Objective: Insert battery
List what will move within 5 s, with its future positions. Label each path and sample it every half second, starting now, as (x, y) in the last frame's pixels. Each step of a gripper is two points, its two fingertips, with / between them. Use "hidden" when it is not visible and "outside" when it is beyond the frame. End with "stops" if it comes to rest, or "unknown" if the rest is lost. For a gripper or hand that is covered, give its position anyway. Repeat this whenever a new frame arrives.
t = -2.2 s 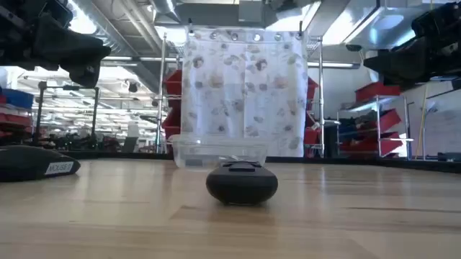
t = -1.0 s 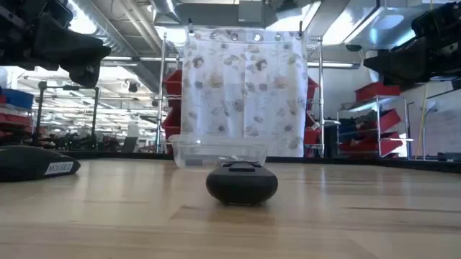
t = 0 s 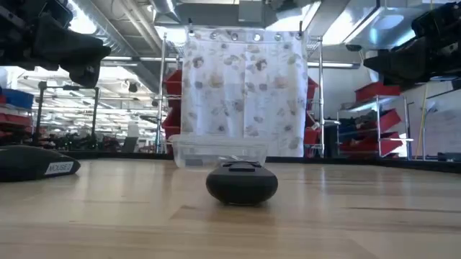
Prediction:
black computer mouse labeled MOUSE 2: (30, 163) (30, 163) (30, 163) (30, 163) (30, 163) (30, 163) (30, 163) (32, 161) (41, 150) (49, 139) (56, 130)
left gripper: (111, 50)/(103, 42) (111, 50)/(103, 42) (112, 45)/(105, 37) (121, 13)/(117, 1) (157, 9)/(148, 0) (114, 91)/(99, 99) (39, 94)/(1, 95) (68, 127)/(6, 135) (82, 131)/(16, 137) (96, 135)/(26, 139) (107, 139)/(34, 140)

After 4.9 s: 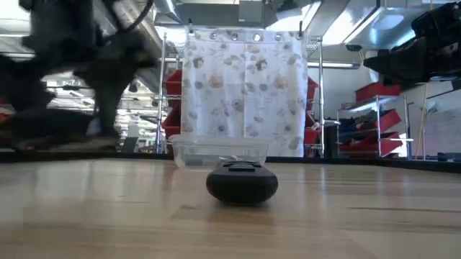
right gripper: (363, 63)/(376, 55) (363, 63)/(376, 55) (363, 63)/(376, 55) (363, 63)/(376, 55) (379, 25)/(389, 24) outside outside outside outside outside outside

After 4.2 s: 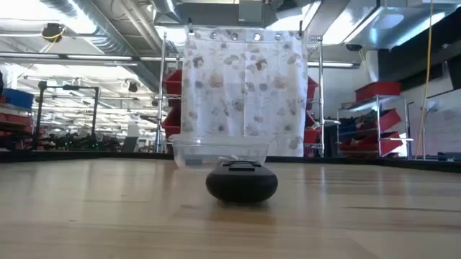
black computer mouse labeled MOUSE 2: hidden hidden hidden (346, 134) (311, 140) (276, 147) (258, 157) stops
left gripper: outside outside outside (178, 91)/(205, 62) (173, 77)/(199, 49) (168, 64)/(193, 37) (167, 62)/(192, 38) (161, 84)/(187, 63) (163, 92)/(182, 74) (161, 96)/(172, 75) (160, 95)/(171, 73)
right gripper: outside outside outside (337, 135)/(356, 132) (314, 129)/(330, 133) (291, 123)/(304, 135) (279, 91)/(286, 110) (251, 53)/(253, 69) (226, 113)/(234, 118) (230, 143)/(239, 143) (235, 158)/(244, 158)

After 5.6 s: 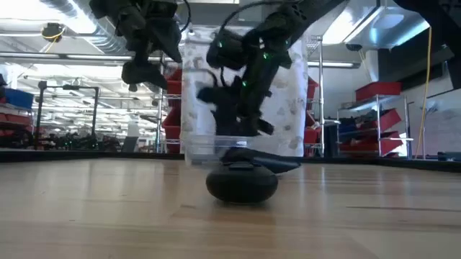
left gripper: (167, 89)/(181, 63) (167, 79)/(176, 51) (164, 76)/(171, 47) (164, 76)/(171, 49) (166, 76)/(171, 50) (164, 73)/(170, 46) (164, 72)/(169, 43) (166, 73)/(169, 44) (166, 73)/(173, 47) (165, 69)/(169, 41) (163, 65)/(167, 38)
right gripper: (220, 154)/(228, 154) (210, 138)/(222, 140) (221, 161)/(233, 161) (222, 161)/(227, 161) (217, 145)/(221, 145) (219, 153)/(231, 153) (218, 163)/(230, 163) (223, 162)/(227, 162) (212, 134)/(217, 135) (218, 128)/(222, 129) (220, 142)/(224, 142)

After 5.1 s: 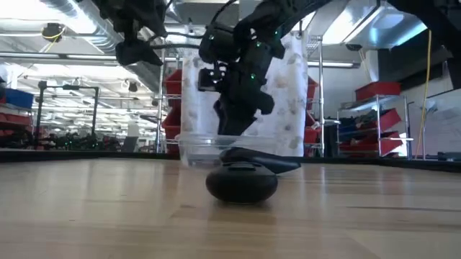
clear plastic container: (227, 152) (228, 152) (240, 152) (246, 152) (246, 152) (247, 153) (243, 153) (240, 153) stops
right gripper: (220, 146)/(224, 146) (220, 163)/(226, 163) (236, 160)/(241, 160) (247, 148)/(251, 148) (241, 162)/(246, 162) (244, 163)/(249, 163) (243, 163)/(248, 163) (241, 161)/(246, 161) (240, 157)/(245, 157) (237, 149)/(242, 150) (229, 141)/(233, 142)

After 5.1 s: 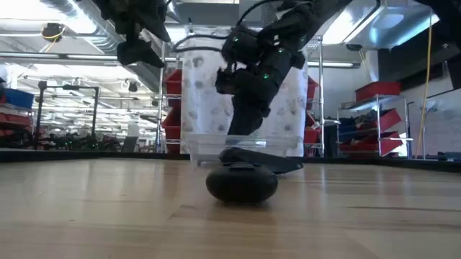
clear plastic container: (239, 153) (239, 153) (240, 141) (246, 142) (243, 153) (243, 153) (243, 153) (235, 153) (230, 153) stops
left gripper: (165, 67)/(171, 41) (164, 68)/(172, 42) (164, 69)/(174, 45) (164, 69)/(174, 45) (164, 69)/(174, 45) (185, 91)/(193, 71) (195, 123)/(203, 108) (190, 142)/(200, 129) (191, 147)/(203, 131) (197, 146)/(209, 126) (202, 145)/(215, 122)
right gripper: (227, 139)/(231, 140) (228, 150)/(233, 151) (235, 155)/(240, 157) (238, 158)/(243, 160) (239, 154)/(244, 155) (247, 104)/(251, 109) (274, 98)/(281, 105) (283, 136)/(292, 139) (274, 149)/(283, 151) (261, 140)/(269, 142) (251, 133)/(258, 136)

